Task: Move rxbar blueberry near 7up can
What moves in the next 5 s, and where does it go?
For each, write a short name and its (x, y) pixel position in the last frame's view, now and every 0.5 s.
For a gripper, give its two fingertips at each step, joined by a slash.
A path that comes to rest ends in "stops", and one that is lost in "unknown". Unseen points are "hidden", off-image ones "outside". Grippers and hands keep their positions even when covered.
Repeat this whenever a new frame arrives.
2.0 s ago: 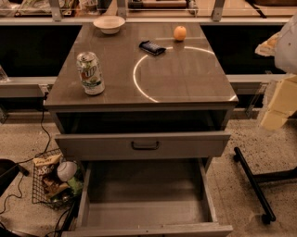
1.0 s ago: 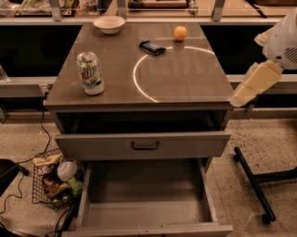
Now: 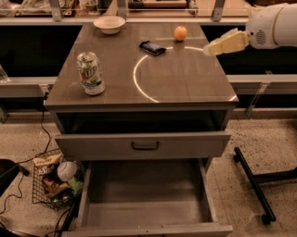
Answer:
robot gripper: (204, 51)/(248, 12) (199, 48)/(241, 13) (185, 46)/(224, 19) (174, 49)/(208, 25) (163, 53)/(193, 31) (153, 55)/(181, 37) (148, 58)/(175, 41) (143, 58)/(171, 42) (139, 58)/(167, 42) (140, 57)/(162, 43) (140, 56)/(158, 44)

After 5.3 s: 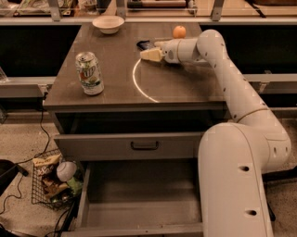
dark blue rxbar blueberry bar: (150, 47) (148, 48) (148, 49) (148, 46) (148, 39) (149, 32) (151, 19) (152, 7) (149, 16) (145, 34) (139, 51)
robot gripper: (141, 55)/(155, 44) (144, 53)/(152, 45) (145, 52)/(151, 45) (145, 50)/(152, 43) (145, 43)/(152, 35) (146, 35)/(153, 27) (148, 23)/(155, 15) (149, 12)/(157, 3) (147, 20)/(154, 10) (142, 37)/(149, 25) (137, 54)/(142, 42)

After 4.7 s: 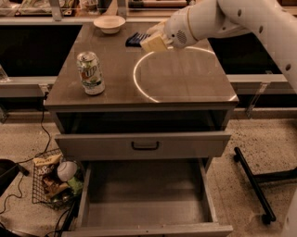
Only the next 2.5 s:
dark blue rxbar blueberry bar: (143, 41) (137, 56) (131, 72) (130, 72) (132, 81) (134, 89)
robot gripper: (141, 44)/(147, 32) (135, 59)/(139, 47) (130, 75)/(131, 64) (129, 75)/(131, 64) (129, 82)/(131, 64) (129, 88)/(131, 63)

